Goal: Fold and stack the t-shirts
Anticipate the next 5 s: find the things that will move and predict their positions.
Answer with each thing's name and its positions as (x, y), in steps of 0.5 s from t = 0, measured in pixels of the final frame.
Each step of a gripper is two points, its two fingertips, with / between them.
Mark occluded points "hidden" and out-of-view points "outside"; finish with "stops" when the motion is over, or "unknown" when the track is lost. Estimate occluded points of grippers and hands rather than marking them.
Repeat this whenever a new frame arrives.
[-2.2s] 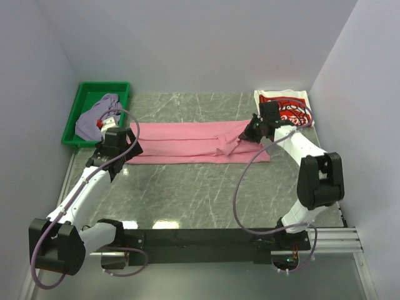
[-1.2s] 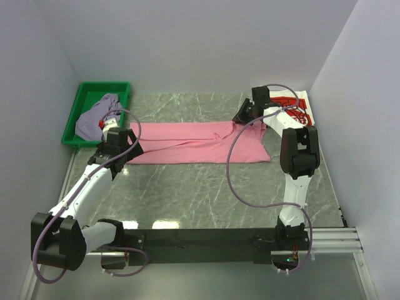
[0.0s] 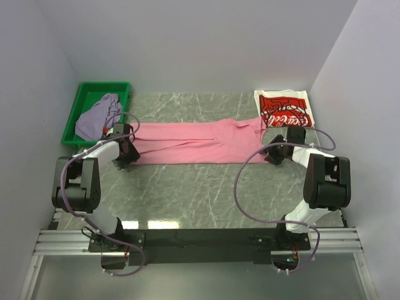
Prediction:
pink t-shirt: (198, 142) (203, 147) (207, 151) stops
robot's left gripper: (125, 167)/(135, 161) (128, 177)/(131, 174) (131, 172)/(145, 158) (146, 166)/(156, 153) (148, 159)/(157, 148) (146, 150)/(154, 139) (137, 141)/(149, 129) (120, 147)/(137, 136) (118, 158)/(135, 148) stops
robot's right gripper: (261, 153)/(265, 158) (271, 160)/(275, 166) (269, 152)/(279, 162) (256, 151)/(267, 159) (255, 151)/(265, 158) (252, 154)/(262, 160) (248, 137)/(257, 142) (245, 132)/(251, 140) (247, 130)/(251, 139) (248, 130)/(249, 133) (248, 132)/(248, 132)

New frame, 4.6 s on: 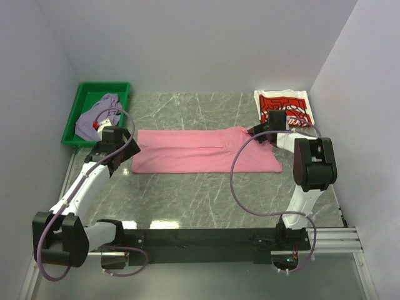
robot's right gripper: (248, 131)/(249, 132) (249, 132)/(249, 132) (253, 136)/(253, 136) (258, 142)/(258, 142) (261, 147)/(261, 147) (261, 141)/(264, 144) (246, 130)/(248, 133) (240, 130)/(241, 133) (230, 134)/(231, 136) (219, 125)/(223, 129) (177, 144)/(185, 143)

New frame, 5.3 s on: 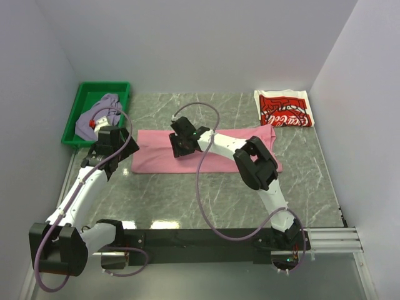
pink t-shirt: (207, 151) (210, 170) (212, 186) (212, 185) (209, 178) (204, 167) (205, 168) (204, 169) (207, 163) (221, 154) (221, 154)
robot's left gripper: (116, 155)/(134, 145) (116, 155)/(134, 144) (154, 165)/(173, 162) (171, 189)/(184, 190) (168, 194)/(177, 193) (174, 193)/(184, 189) (170, 203)/(184, 196) (161, 195)/(177, 188) (160, 194)/(176, 186) (164, 197)/(181, 190) (185, 205)/(202, 203)
robot's right gripper: (174, 156)/(182, 154) (190, 196)/(196, 192) (240, 161)/(253, 163) (249, 158)/(259, 163) (233, 143)/(242, 147) (218, 121)/(225, 125) (226, 113)/(234, 117) (227, 166)/(234, 167) (223, 160)/(224, 160) (233, 148)/(238, 150) (242, 185)/(253, 188)

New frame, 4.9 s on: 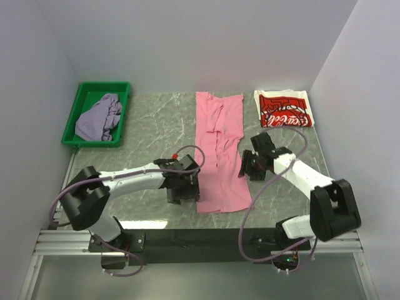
pink t-shirt: (221, 154) (221, 154) (219, 156) (219, 158) (218, 165) (217, 156) (217, 146) (217, 141) stops
robot's left gripper: (181, 203)/(198, 200) (190, 209)/(199, 209) (193, 209)/(196, 209) (195, 210)/(195, 210) (187, 218)/(187, 218) (187, 185)/(188, 185) (191, 153)/(191, 153) (193, 145)/(193, 145) (179, 144)/(195, 142) (200, 166)/(205, 165) (200, 174)/(203, 174)
robot's right gripper: (239, 176)/(250, 179) (243, 196)/(254, 199) (239, 206)/(250, 208) (245, 211)/(245, 211) (245, 220)/(245, 220) (242, 190)/(242, 190) (241, 158)/(241, 158) (242, 149)/(242, 149) (239, 145)/(245, 146) (233, 151)/(235, 152) (230, 142)/(232, 142)

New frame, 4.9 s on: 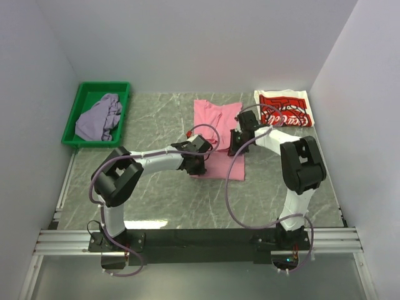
pink t-shirt: (217, 141) (217, 141) (214, 146) (213, 148) (211, 148) (211, 148) (211, 148) (211, 148) (211, 148) (211, 148) (210, 153)
robot's left gripper: (200, 174)/(203, 174) (200, 175)/(203, 175) (197, 177)/(202, 176) (187, 179)/(190, 177) (192, 143)/(194, 142) (186, 143)/(190, 141) (177, 162)/(183, 159) (171, 179)/(182, 174) (176, 177)/(186, 175) (179, 179)/(186, 178) (186, 189)/(186, 189)
robot's right gripper: (229, 154)/(231, 154) (228, 126)/(230, 127) (223, 173)/(223, 173) (230, 176)/(230, 176) (229, 144)/(229, 144) (237, 147)/(237, 147) (200, 169)/(200, 169) (201, 183)/(201, 183) (218, 169)/(227, 170) (233, 176)/(244, 179) (232, 187)/(243, 190)

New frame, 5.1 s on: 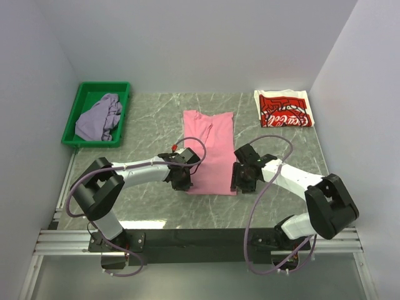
pink t-shirt: (209, 154) (209, 156) (207, 170) (205, 175) (204, 173) (203, 170) (203, 169) (202, 168) stops
robot's left gripper: (186, 190)/(187, 190) (186, 191)/(186, 191) (183, 196)/(183, 196) (182, 220)/(183, 220) (178, 185)/(179, 185) (176, 171)/(176, 171) (173, 165)/(174, 165) (173, 164)/(174, 164) (174, 161)/(175, 161) (160, 158)/(177, 151) (158, 164)/(176, 158)
robot's right gripper: (231, 190)/(242, 192) (229, 193)/(236, 194) (232, 201)/(232, 201) (239, 214)/(239, 214) (234, 175)/(234, 175) (226, 153)/(226, 153) (220, 150)/(220, 150) (218, 148)/(218, 148) (220, 150)/(220, 150) (221, 143)/(227, 143) (219, 142)/(225, 142)

